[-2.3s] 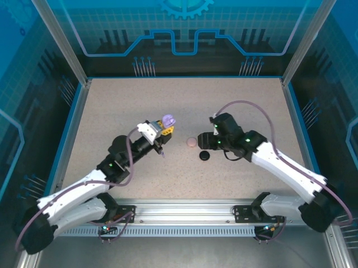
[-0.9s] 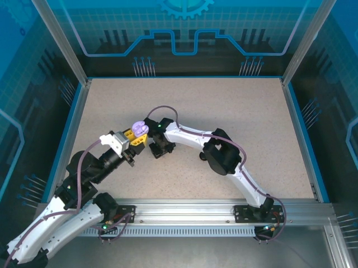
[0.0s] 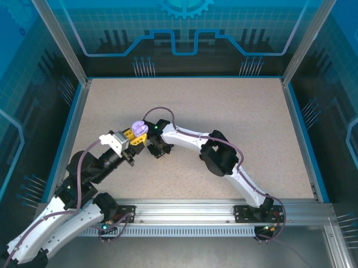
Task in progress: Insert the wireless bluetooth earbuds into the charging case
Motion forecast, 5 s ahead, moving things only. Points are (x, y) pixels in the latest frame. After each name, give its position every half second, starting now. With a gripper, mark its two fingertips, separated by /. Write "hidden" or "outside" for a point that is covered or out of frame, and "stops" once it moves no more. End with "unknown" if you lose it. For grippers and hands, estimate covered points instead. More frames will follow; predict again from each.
purple charging case: (140, 128) (141, 128) (143, 127) (162, 127) (175, 129) stops
robot's left gripper: (142, 130)/(146, 133) (143, 130)/(146, 133) (145, 129)/(148, 132) (164, 129)/(167, 132) (178, 132)/(180, 135) (180, 133)/(182, 137) stops
robot's right gripper: (160, 155)/(164, 153) (160, 155)/(164, 153) (174, 156)/(177, 154) (190, 134)/(193, 131) (187, 130)/(190, 126) (175, 129)/(177, 124) (174, 129)/(177, 124) (173, 130)/(176, 125) (173, 128)/(175, 124) stops

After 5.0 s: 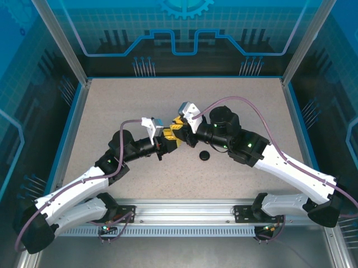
purple charging case: (176, 130) (176, 130) (177, 130) (178, 132) (179, 136) (180, 137) (180, 138) (181, 140) (182, 144) (184, 156) (184, 160)
robot's left gripper: (180, 134)/(182, 137) (180, 134)/(182, 137) (180, 134)/(182, 138) (180, 135)/(182, 138) (181, 140)/(183, 144) (182, 140)/(184, 144) (183, 140)/(184, 144) (183, 141)/(185, 145) (182, 144)/(184, 147) (182, 161)/(184, 162) (185, 165)/(188, 165)
robot's right gripper: (172, 126)/(174, 122) (172, 127)/(174, 123) (171, 128)/(176, 122) (181, 121)/(191, 109) (188, 128)/(201, 115) (180, 139)/(188, 129) (179, 140)/(183, 132) (184, 141)/(188, 133) (207, 128)/(226, 121) (214, 130)/(233, 128) (216, 131)/(236, 130)

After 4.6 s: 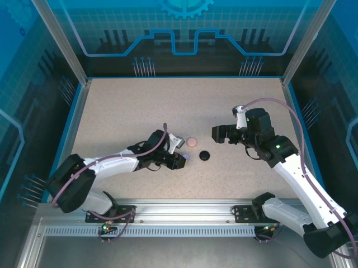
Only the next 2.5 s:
robot's left gripper: (183, 162)/(186, 163) (185, 165)/(188, 165) (178, 164)/(186, 166) (155, 135)/(170, 138) (117, 124)/(137, 124) (117, 132)/(137, 132)
robot's right gripper: (214, 130)/(233, 128) (217, 131)/(236, 129) (221, 131)/(240, 131) (231, 131)/(252, 130) (240, 136)/(261, 136) (235, 131)/(254, 130)

